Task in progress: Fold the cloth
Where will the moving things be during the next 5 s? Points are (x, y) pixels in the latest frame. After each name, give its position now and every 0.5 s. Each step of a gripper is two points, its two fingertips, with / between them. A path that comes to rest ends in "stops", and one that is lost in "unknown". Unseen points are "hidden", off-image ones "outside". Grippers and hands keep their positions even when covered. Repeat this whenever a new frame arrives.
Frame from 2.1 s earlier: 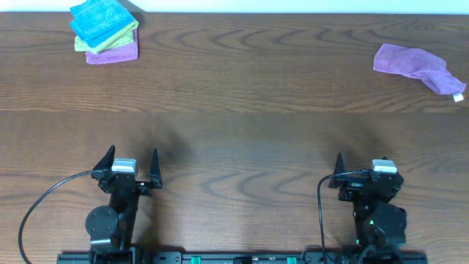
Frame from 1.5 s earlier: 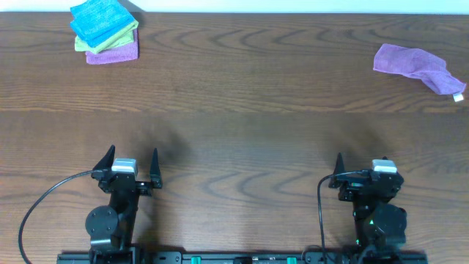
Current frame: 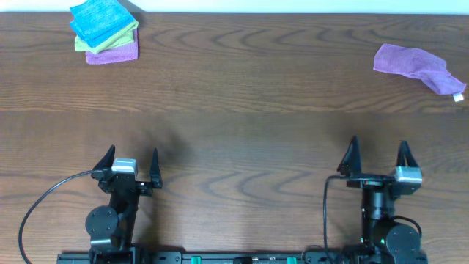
purple cloth: (419, 67) (419, 67) (419, 67) (419, 67) (419, 67) (419, 67) (419, 67) (418, 66) (416, 65) (391, 68) (335, 79)
robot's right gripper: (355, 137)/(400, 141) (375, 84)/(415, 97) (405, 54)/(440, 71) (422, 68)/(445, 91) (416, 65)/(434, 87) (413, 66)/(422, 87) (415, 61)/(423, 81) (413, 66)/(416, 79) (411, 67)/(411, 67) (405, 52)/(405, 52) (328, 58)/(328, 58)

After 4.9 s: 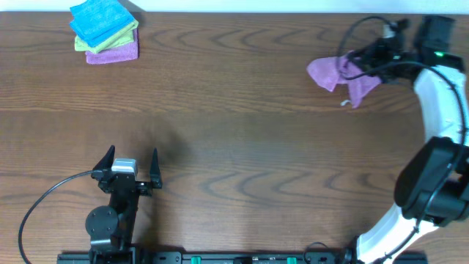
purple cloth: (347, 76) (287, 92) (270, 118) (270, 149) (235, 134) (242, 171) (241, 175) (241, 176) (241, 176) (241, 176) (246, 172)
robot's right gripper: (345, 56)/(345, 56) (269, 86)/(269, 86) (278, 109)/(278, 109) (265, 129)/(265, 129) (236, 117)/(236, 117) (239, 158)/(269, 135) (274, 136)/(297, 125) (278, 123)/(296, 115) (270, 132)/(283, 126) (269, 132)/(279, 128) (273, 126)/(273, 126)

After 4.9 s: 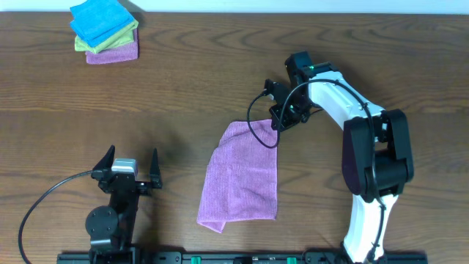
purple cloth: (241, 176) (265, 158) (280, 141) (267, 132) (233, 114) (254, 102) (277, 106) (287, 111) stops
robot's right gripper: (273, 127)/(273, 127) (299, 115)/(299, 115) (310, 77)/(310, 77) (249, 85)/(249, 85) (220, 64)/(220, 64) (263, 51)/(263, 51) (335, 86)/(374, 83) (296, 99)/(307, 97) (287, 121)/(303, 115) (288, 164)/(303, 157) (289, 144)/(289, 144)

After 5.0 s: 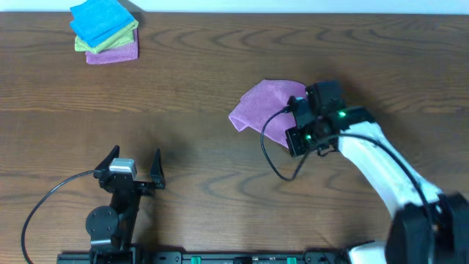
purple cloth: (287, 111) (287, 111) (287, 111) (288, 125) (289, 129) (289, 130) (289, 130) (289, 130) (278, 143) (272, 153) (271, 155)
robot's right gripper: (289, 144)/(289, 144) (295, 136)/(295, 136) (295, 141)/(295, 141) (296, 170)/(296, 170) (288, 189)/(288, 189) (298, 152)/(298, 152) (296, 156)/(296, 156) (291, 165)/(291, 165) (261, 181)/(261, 181) (239, 194)/(239, 194) (239, 165)/(256, 158)

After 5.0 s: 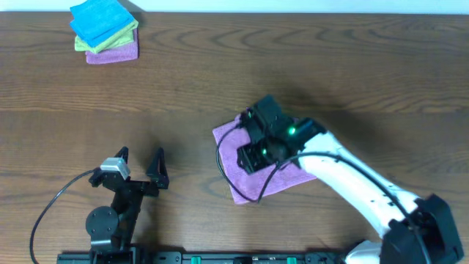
robot's left gripper: (127, 148)/(160, 148) (165, 152)/(187, 166) (177, 162)/(198, 172) (189, 149)/(209, 154) (208, 136)/(225, 139) (211, 137)/(229, 138) (209, 137)/(228, 138) (213, 134)/(233, 135) (215, 136)/(235, 136) (222, 132)/(243, 132) (223, 129)/(243, 129)
robot's right gripper: (239, 165)/(256, 158) (274, 153)/(307, 139) (319, 196)/(361, 176) (322, 189)/(367, 172) (327, 185)/(373, 170) (324, 176)/(371, 163) (324, 174)/(371, 161) (324, 173)/(371, 160) (324, 173)/(371, 160) (321, 170)/(368, 157) (321, 170)/(368, 156)

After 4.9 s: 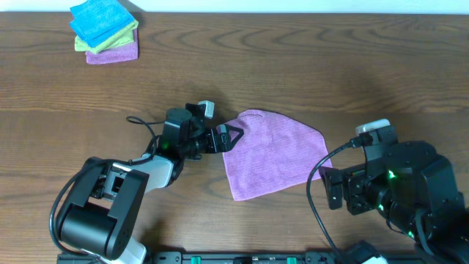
purple cloth: (272, 153) (268, 146) (265, 141) stops
robot's left gripper: (223, 131)/(243, 131) (226, 109)/(248, 110) (232, 107)/(254, 113) (221, 117)/(246, 123) (214, 110)/(239, 113) (215, 109)/(234, 97) (210, 113)/(221, 91) (219, 114)/(225, 89) (220, 112)/(226, 90) (219, 117)/(224, 98) (222, 110)/(224, 92)

